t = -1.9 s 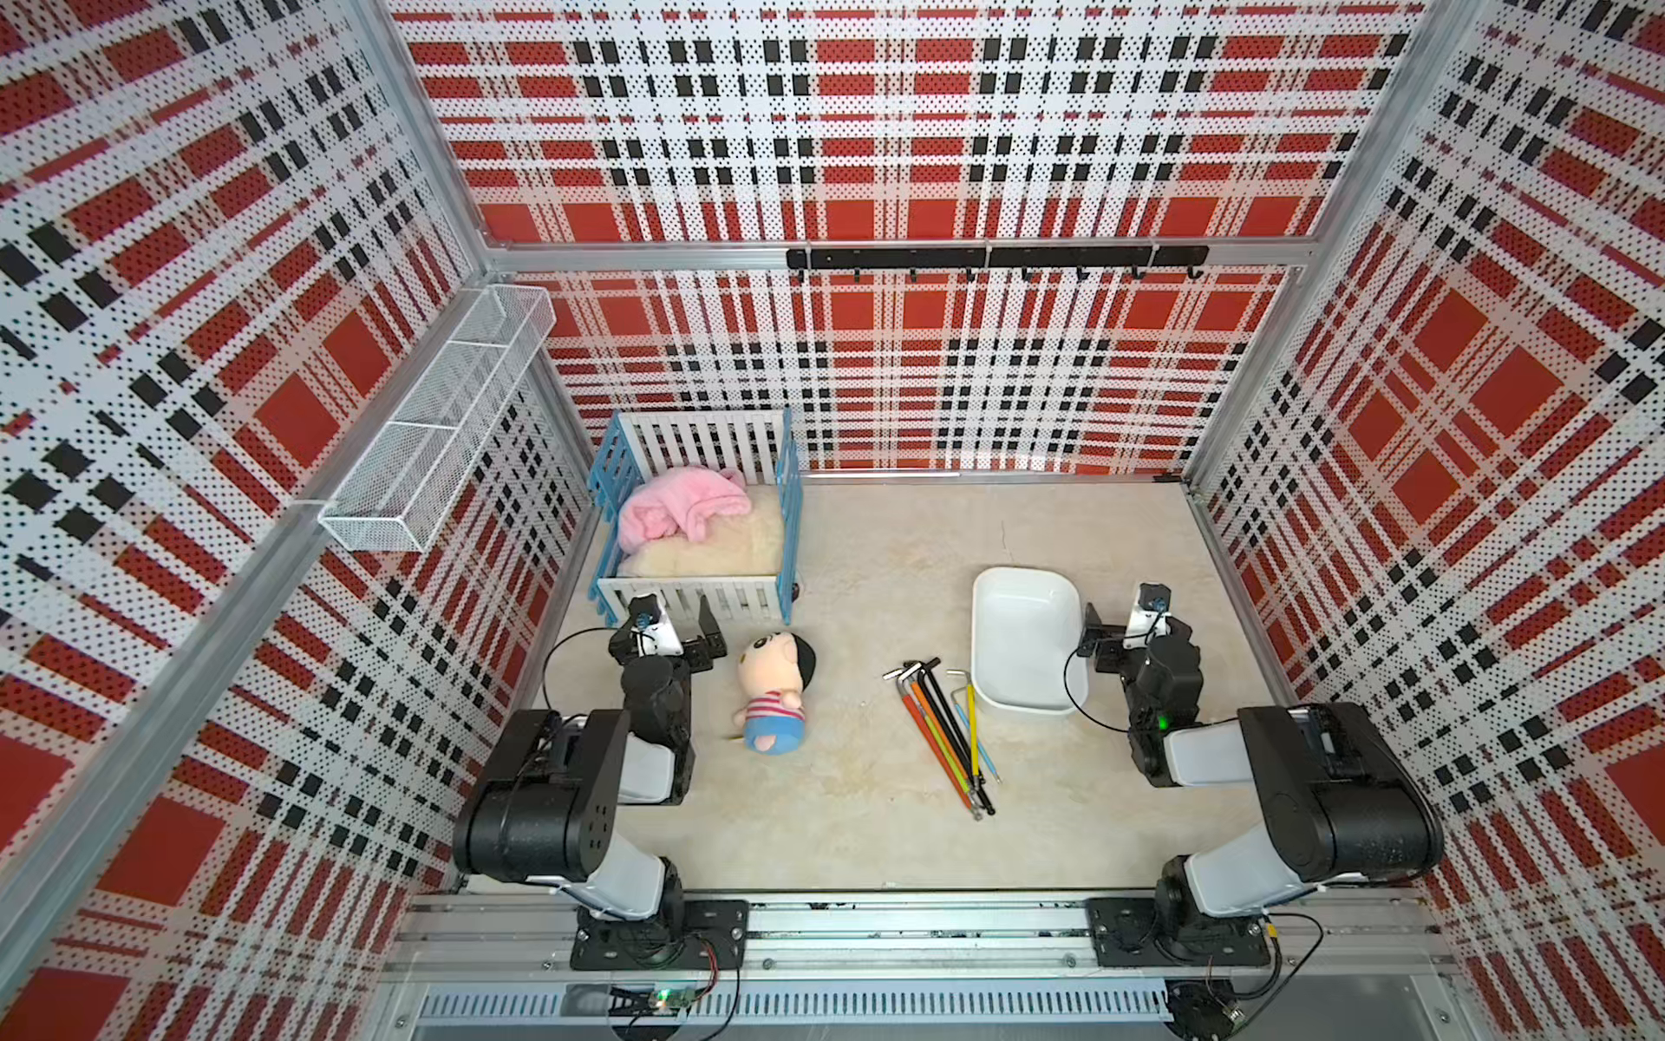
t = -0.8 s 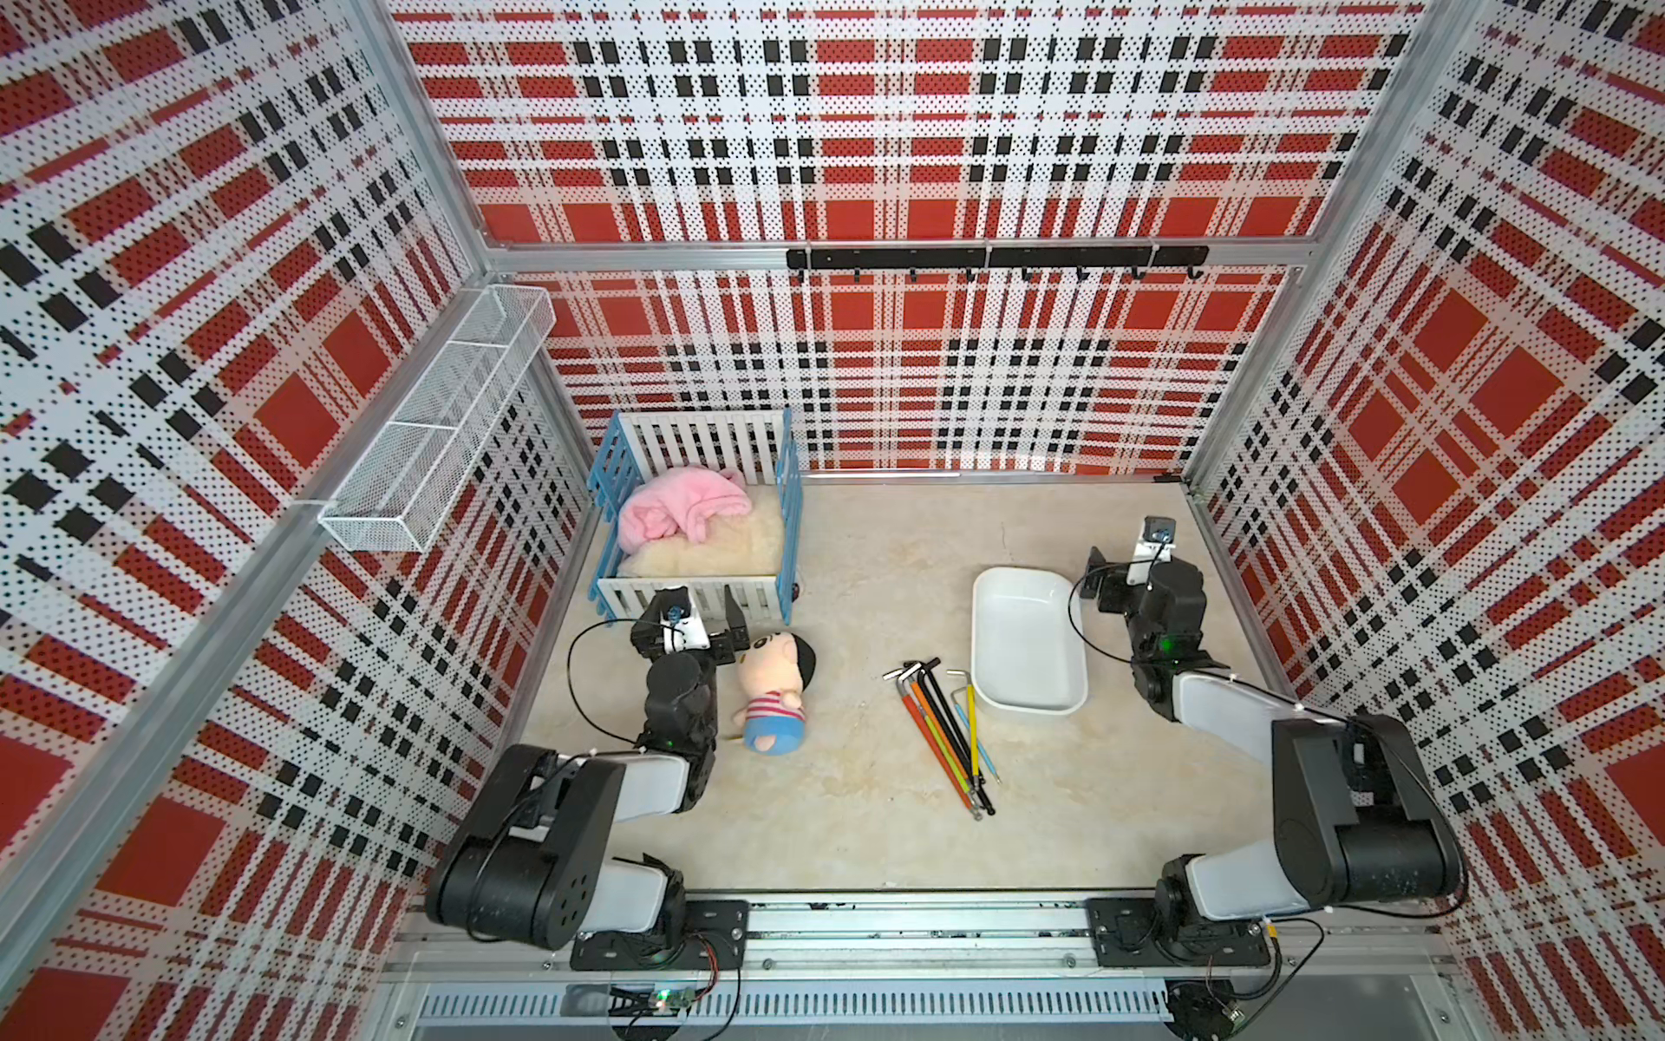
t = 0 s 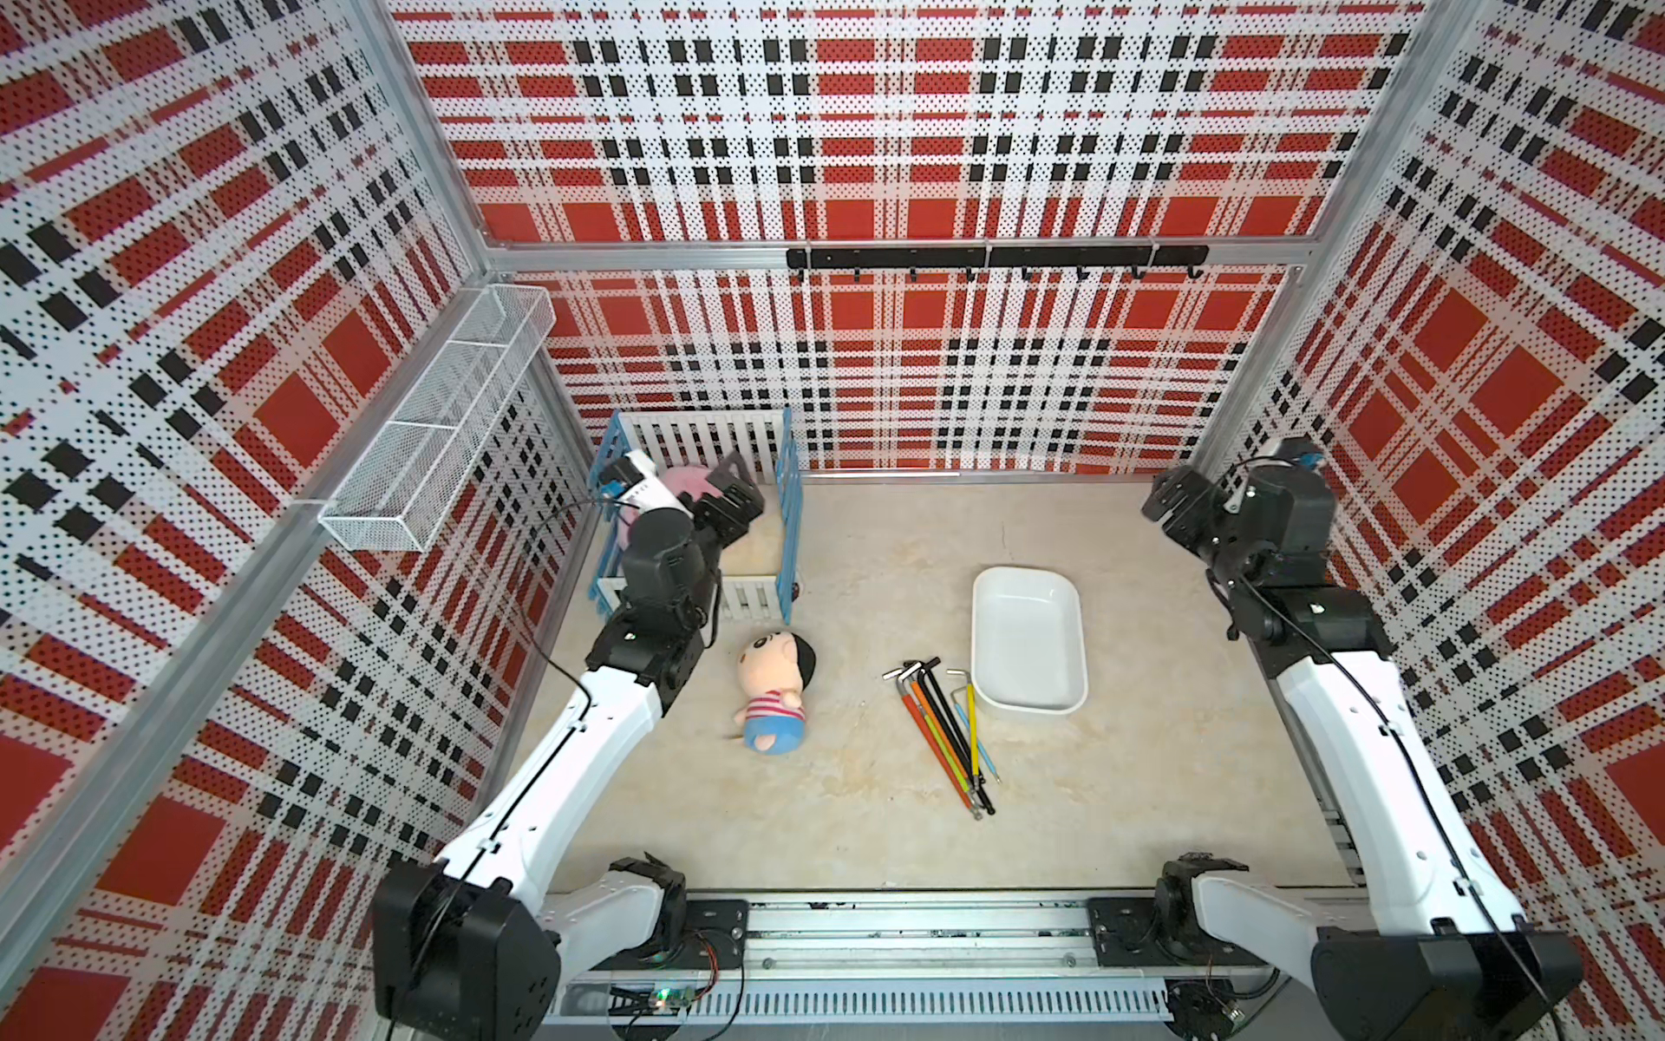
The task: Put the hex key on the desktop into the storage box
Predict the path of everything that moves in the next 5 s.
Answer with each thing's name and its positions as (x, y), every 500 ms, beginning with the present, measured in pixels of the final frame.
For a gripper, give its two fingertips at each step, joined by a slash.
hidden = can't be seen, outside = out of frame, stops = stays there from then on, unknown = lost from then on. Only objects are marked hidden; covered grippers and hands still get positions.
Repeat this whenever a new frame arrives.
short yellow hex key: (973, 729) (973, 729) (973, 729) (973, 729) (973, 729) (969, 729) (970, 729) (966, 715) (997, 692) (1033, 667) (1043, 661)
robot's left gripper: (686, 493)/(736, 456) (811, 621)/(864, 604) (801, 624)/(849, 608) (788, 629)/(834, 614) (786, 627)/(831, 612) (786, 626)/(830, 612) (781, 633)/(823, 618) (772, 640)/(813, 626) (773, 639)/(813, 625) (723, 620)/(763, 603) (727, 618)/(769, 605)
robot's right gripper: (1158, 476)/(1217, 516) (951, 691)/(993, 682) (977, 755)/(1005, 753) (967, 755)/(989, 754) (964, 744)/(981, 743) (964, 737)/(976, 736) (967, 735)/(972, 735) (960, 722)/(965, 721) (962, 678)/(967, 678) (1034, 662)/(1039, 663) (1040, 668)/(1046, 668)

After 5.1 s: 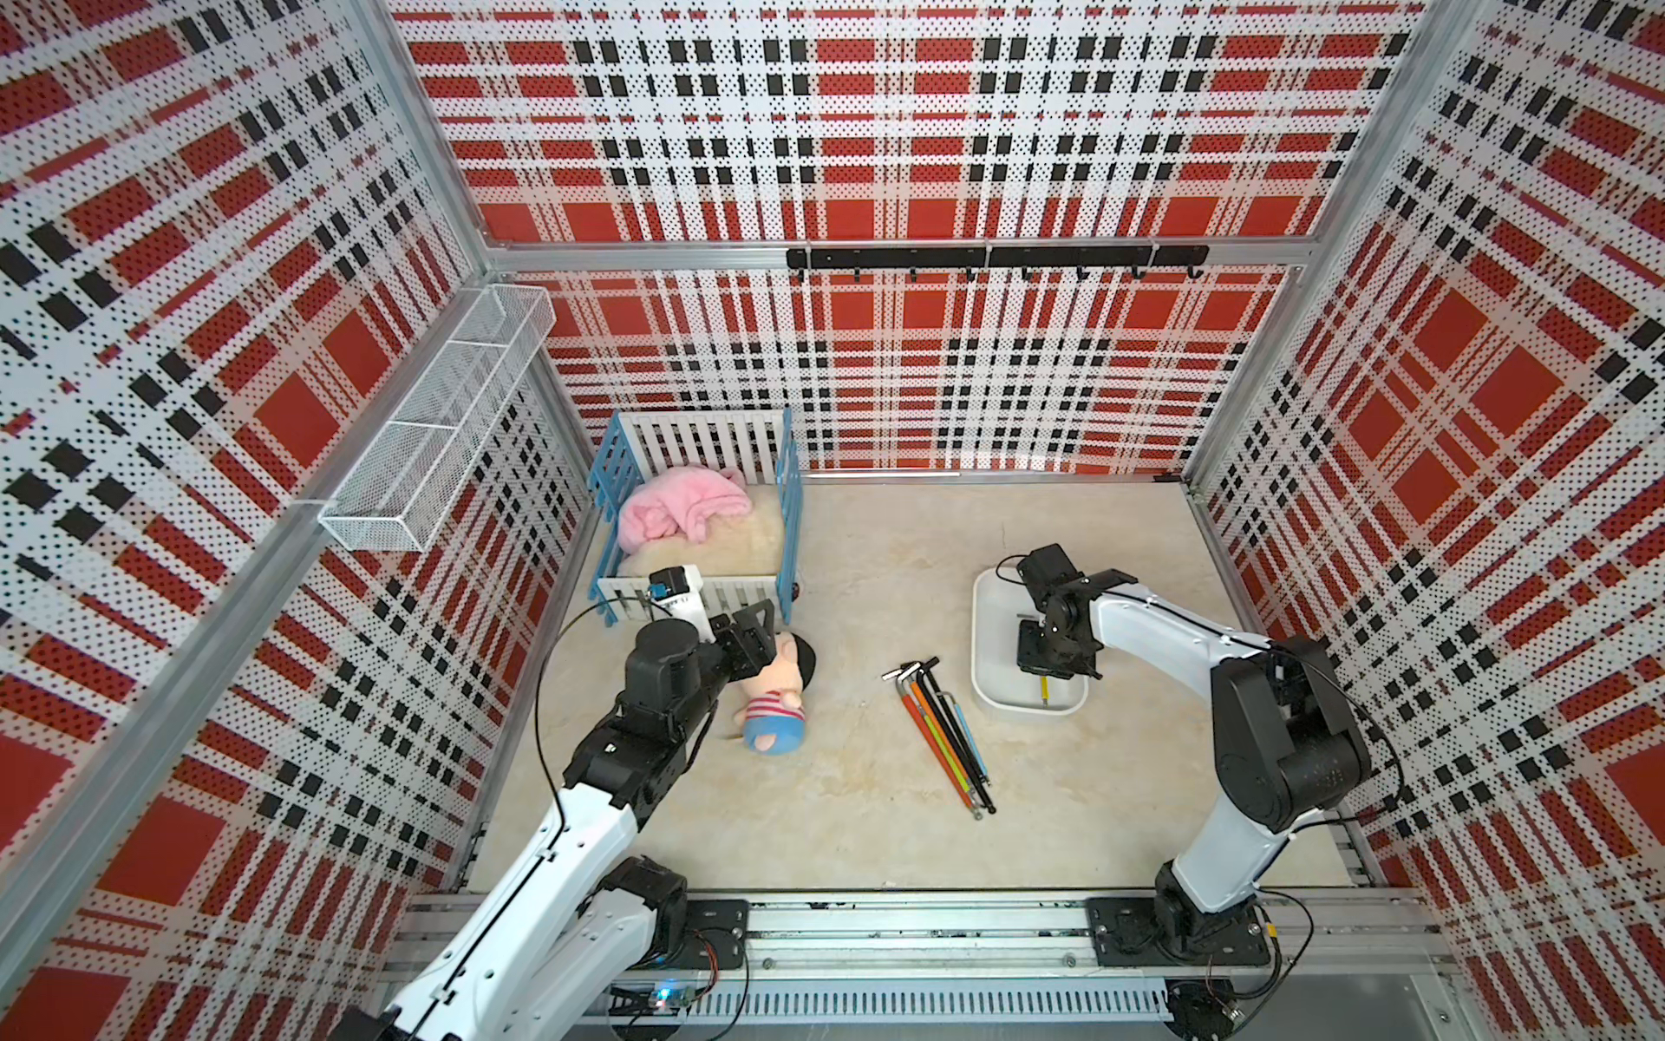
robot's right gripper: (1041, 668)/(1046, 668) (1037, 669)/(1057, 672) (995, 647)/(1025, 644) (948, 705)/(963, 699) (960, 725)/(972, 721) stops

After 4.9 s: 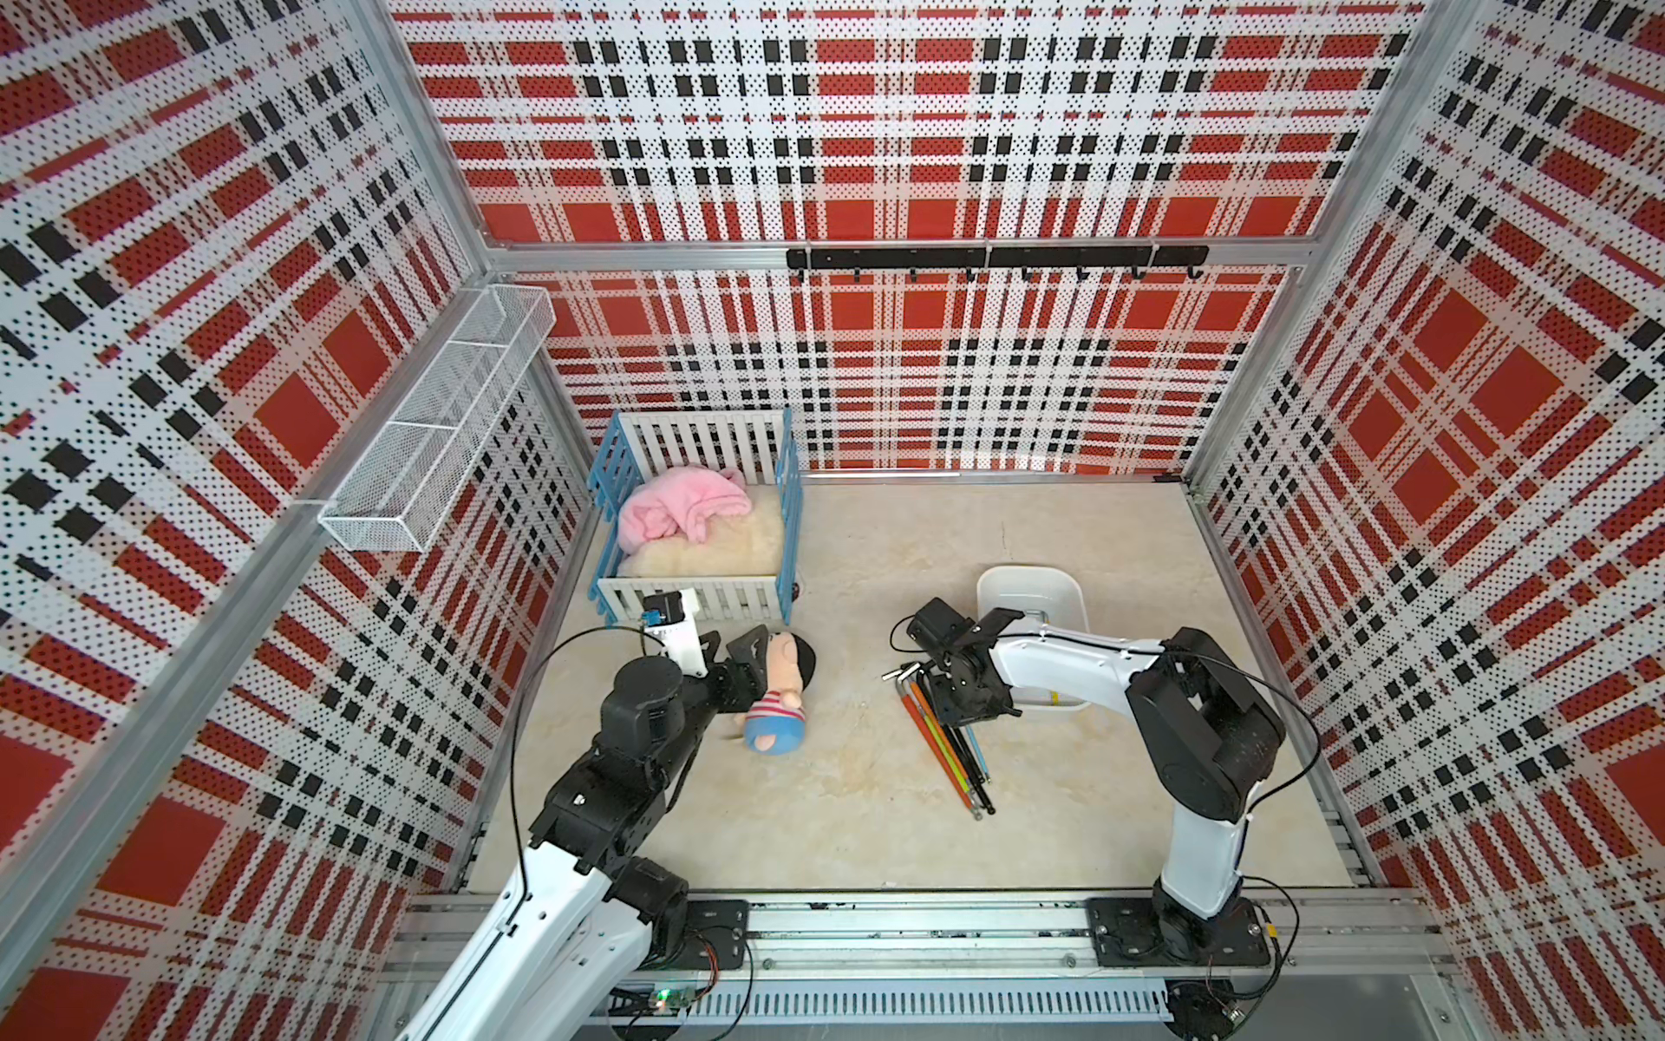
blue hex key: (968, 737) (966, 737) (967, 737) (974, 734) (968, 705) (996, 651) (1037, 640) (1042, 651) stops
robot's right gripper: (956, 717)/(969, 714) (960, 716)/(963, 715) (962, 714)/(965, 713) (969, 713)/(972, 712) (956, 688)/(960, 687) (979, 627)/(984, 627) (1047, 613)/(1050, 613) (1036, 633)/(1040, 633) (1026, 634)/(1048, 634) (946, 620)/(969, 615) (930, 689)/(946, 685)

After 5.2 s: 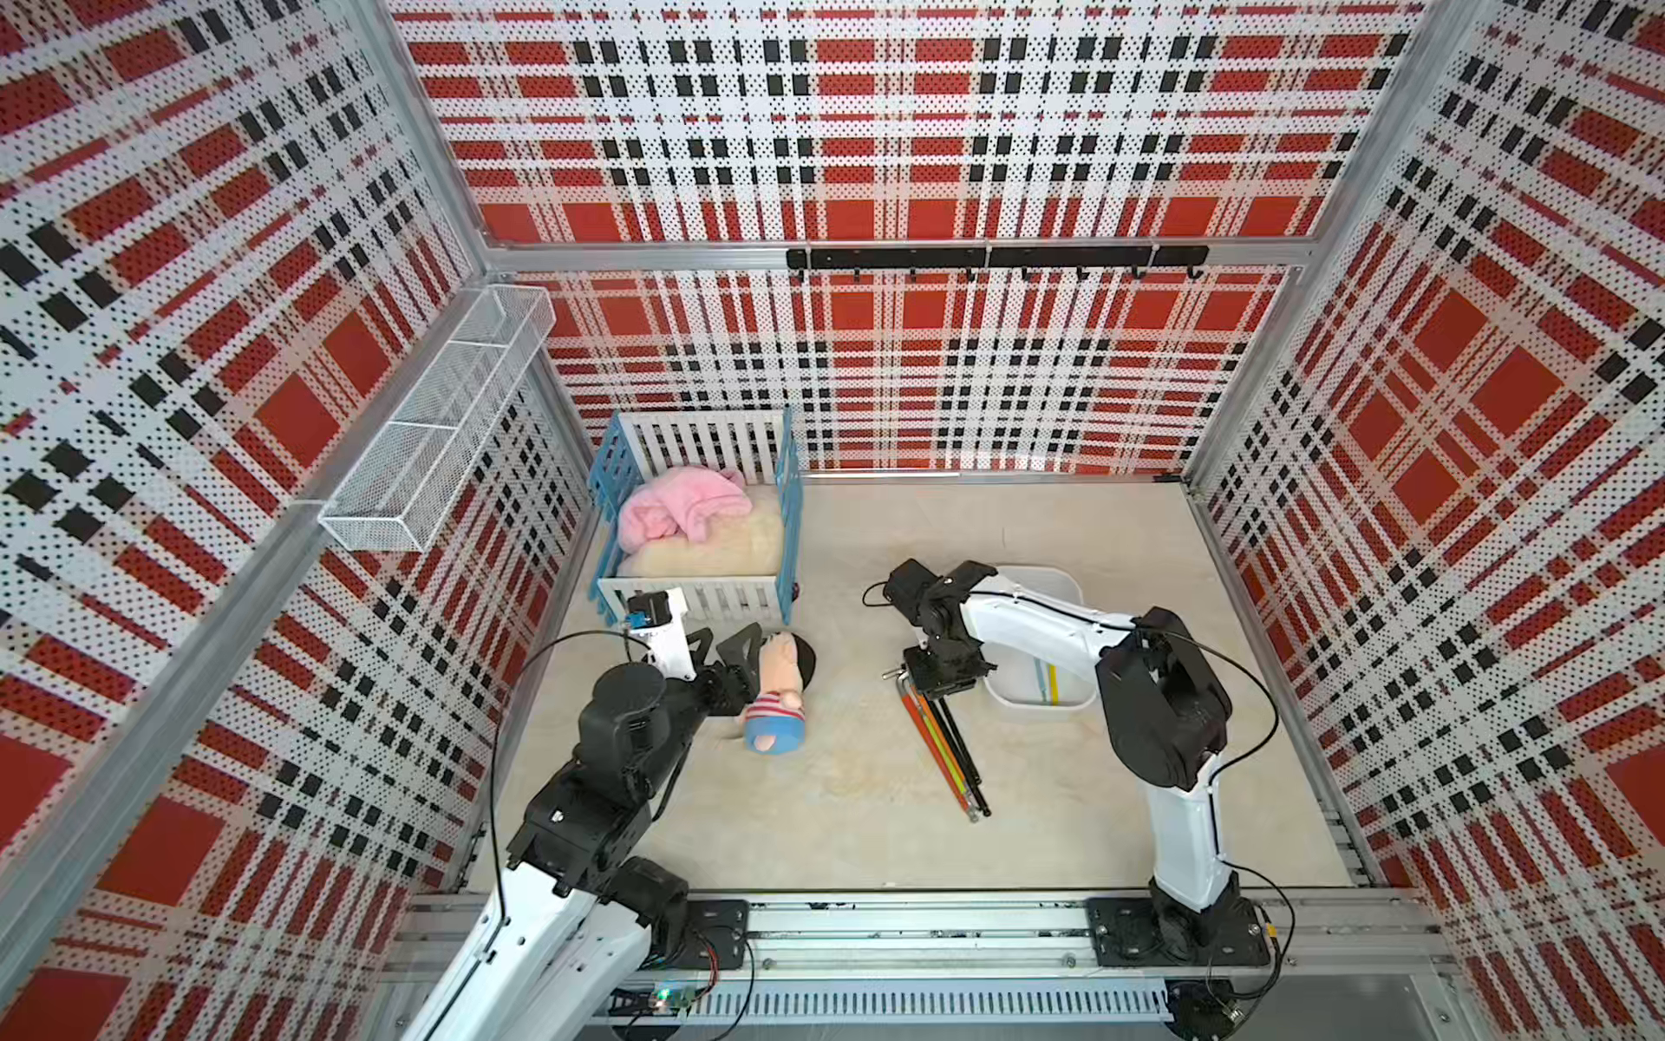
medium black hex key: (952, 723) (953, 723) (955, 723) (956, 720) (967, 697) (965, 682) (969, 671) (1002, 642) (1055, 634) (1051, 645) (1046, 653)
robot's left gripper: (710, 632)/(758, 629) (712, 632)/(760, 629) (713, 633)/(760, 630) (713, 633)/(761, 630) (713, 633)/(761, 630) (713, 633)/(760, 630) (713, 633)/(760, 630) (716, 633)/(763, 631) (732, 635)/(779, 642) (764, 640)/(805, 656) (800, 666)/(833, 698)
robot's right gripper: (932, 695)/(946, 691) (937, 698)/(949, 695) (939, 699)/(948, 696) (943, 696)/(948, 695) (962, 673)/(967, 672) (955, 654)/(960, 654) (952, 644)/(957, 644) (1002, 600)/(1007, 600) (1050, 603)/(1055, 604) (1044, 616)/(1049, 616) (1041, 636)/(1045, 635)

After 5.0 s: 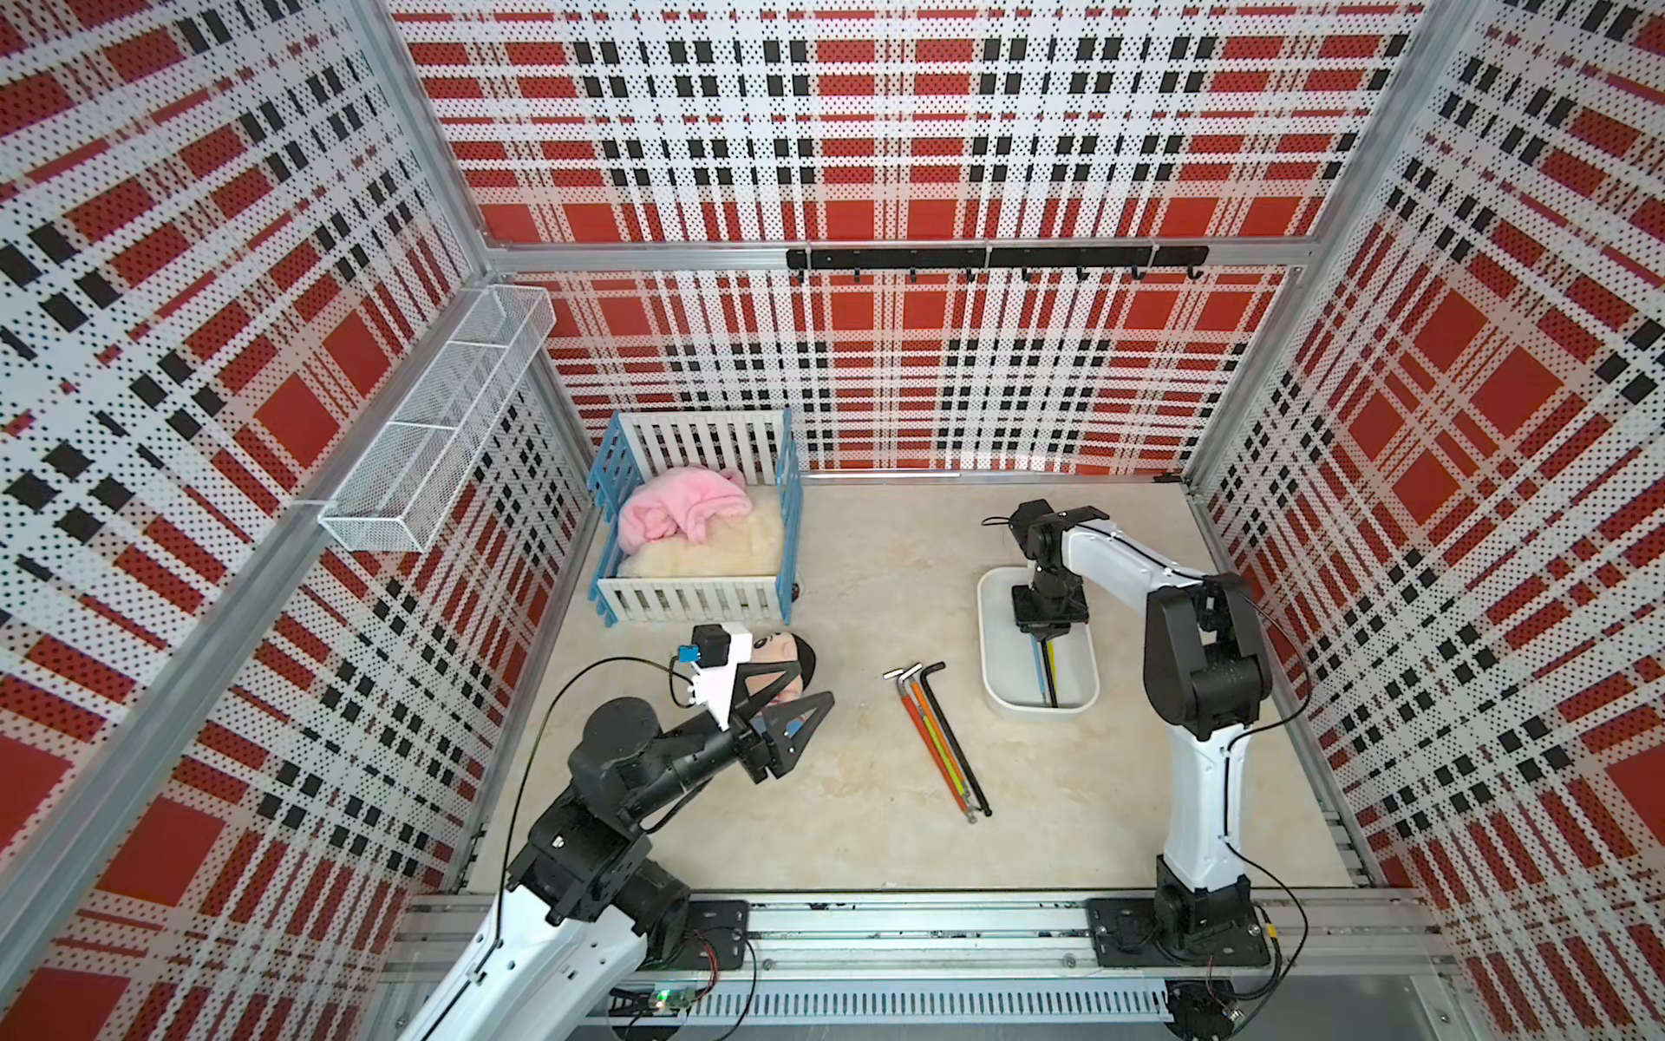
long black hex key: (955, 739) (955, 739) (955, 739) (955, 739) (956, 739) (958, 739) (961, 739) (962, 738) (960, 728) (981, 683) (1023, 634)
robot's left gripper: (800, 667)/(832, 699) (797, 682)/(827, 701) (780, 693)/(810, 704) (777, 693)/(808, 703) (776, 692)/(808, 702) stops
robot's right gripper: (1040, 637)/(1044, 637) (1027, 638)/(1047, 638) (978, 625)/(1003, 620) (930, 701)/(945, 696) (933, 711)/(944, 707) (935, 709)/(948, 705) (940, 709)/(947, 707) (942, 705)/(949, 703) (940, 686)/(947, 684) (946, 651)/(953, 649) (1028, 587)/(1036, 587)

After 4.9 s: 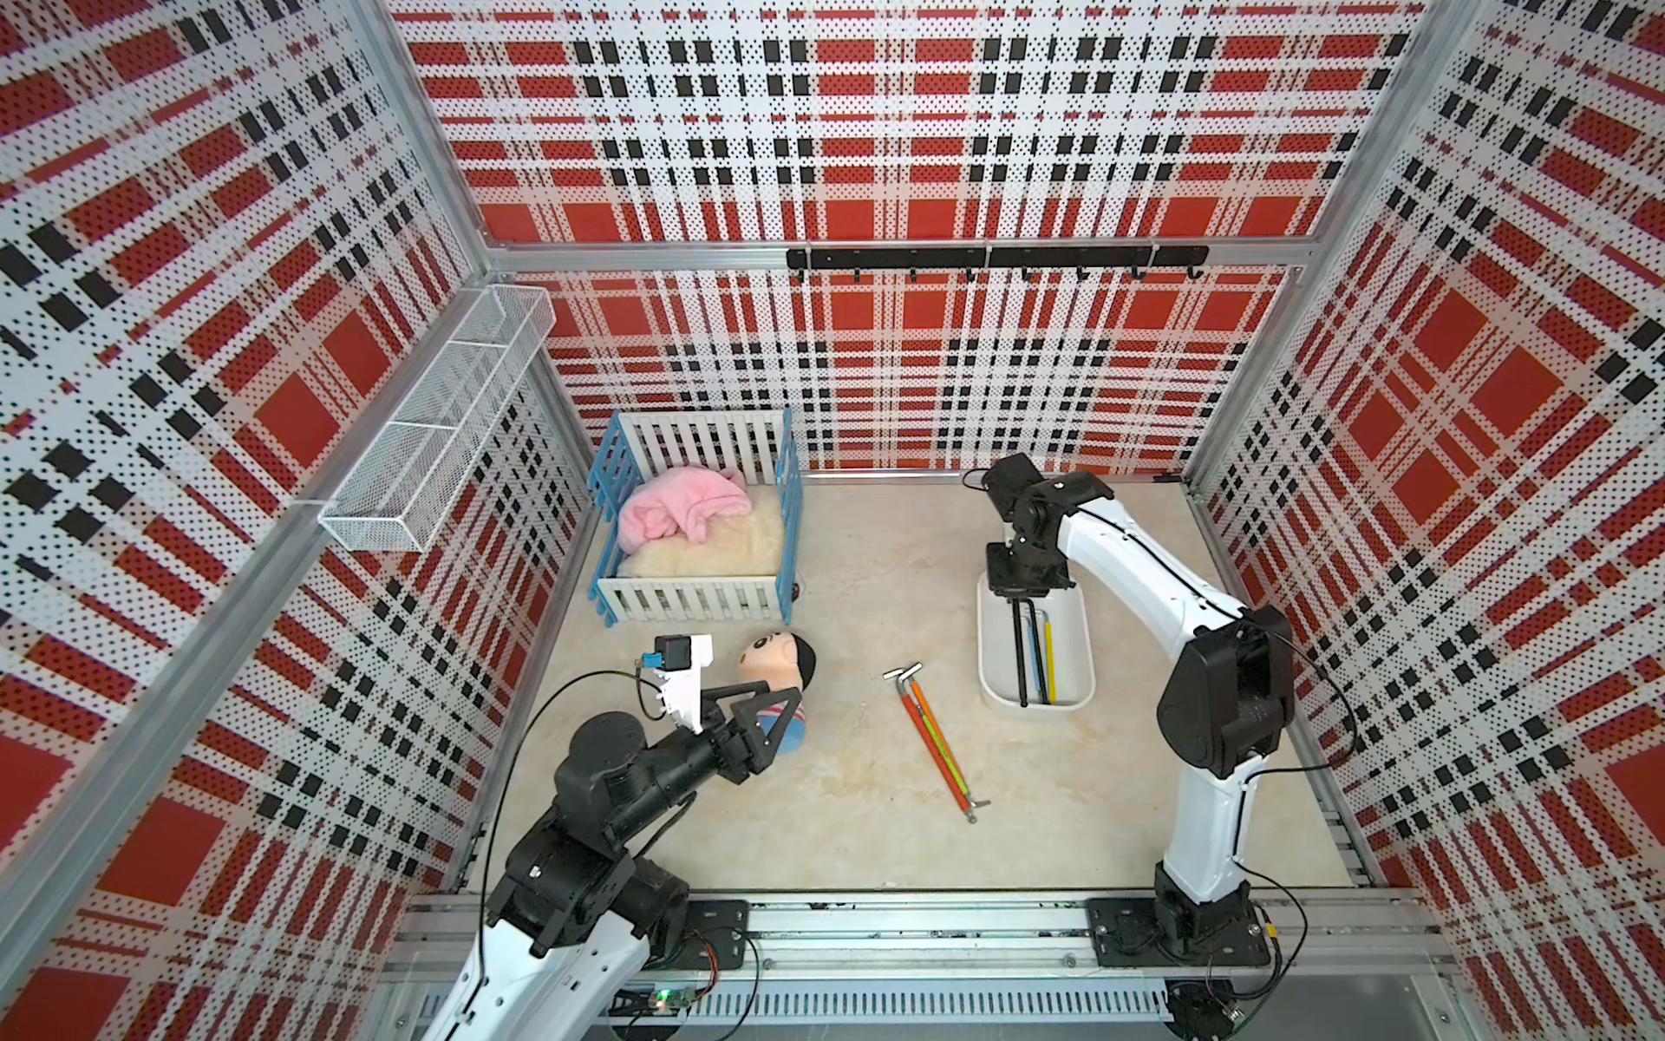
robot's right gripper: (1010, 593)/(1017, 593) (1032, 588)/(1039, 588) (1022, 595)/(1029, 594) (1014, 611)/(1020, 610) (1001, 612)/(1027, 607) (988, 608)/(1013, 604) (920, 684)/(942, 676) (913, 691)/(930, 685) (917, 700)/(933, 695) (933, 698)/(947, 694) (937, 699)/(943, 697)

